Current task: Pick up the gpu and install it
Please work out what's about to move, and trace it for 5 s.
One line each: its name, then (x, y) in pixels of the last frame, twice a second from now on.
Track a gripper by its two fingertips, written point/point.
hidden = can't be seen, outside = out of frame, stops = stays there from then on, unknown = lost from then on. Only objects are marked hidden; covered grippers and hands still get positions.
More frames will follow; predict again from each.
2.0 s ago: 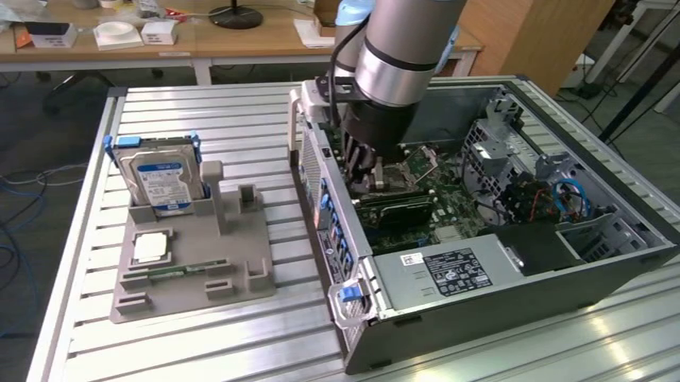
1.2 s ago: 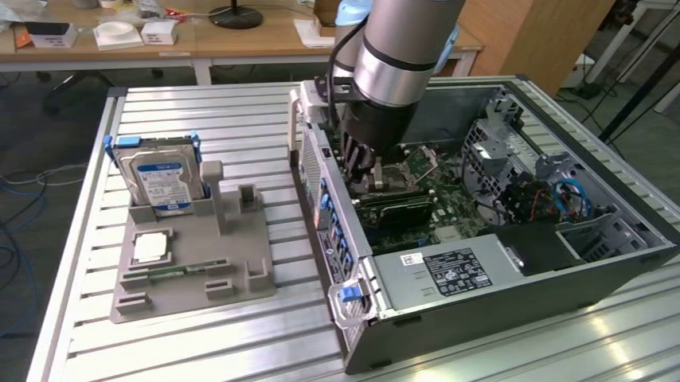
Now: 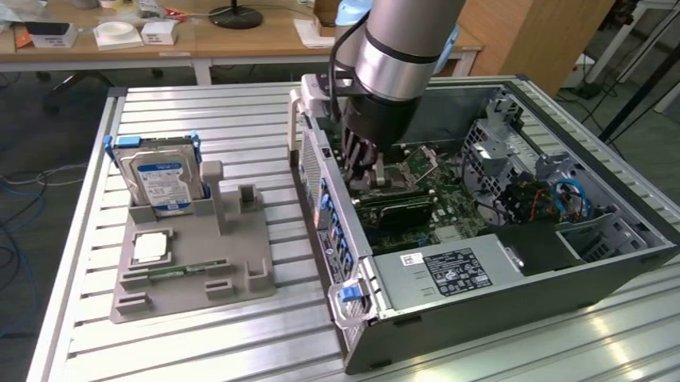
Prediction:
gripper: (349, 194)/(349, 195) (349, 196)/(349, 196) (347, 196)/(347, 197) (346, 198)/(346, 198) (347, 201)/(347, 201) (347, 201)/(347, 202) (349, 200)/(349, 200) (359, 198)/(359, 199) (371, 199)/(371, 199) (385, 199)/(385, 200) (396, 200)/(396, 201)

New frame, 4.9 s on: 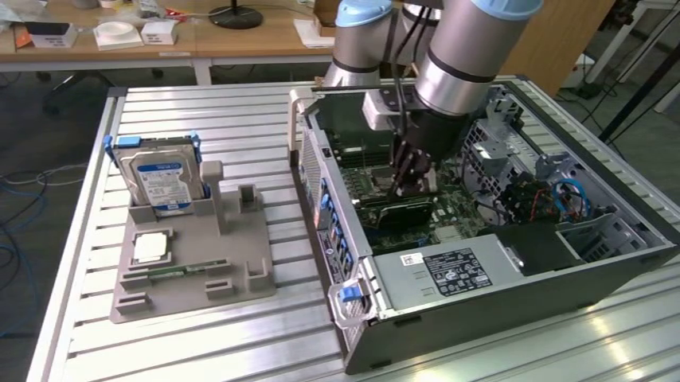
gripper: (394, 200)/(394, 200) (399, 201)/(399, 201) (399, 201)/(399, 201) (399, 201)/(399, 202) (401, 204)/(401, 204) (406, 205)/(406, 205) (407, 205)/(407, 206) (407, 207)/(407, 208) (406, 208)/(406, 208) (406, 209)/(406, 209) (408, 203)/(408, 204)

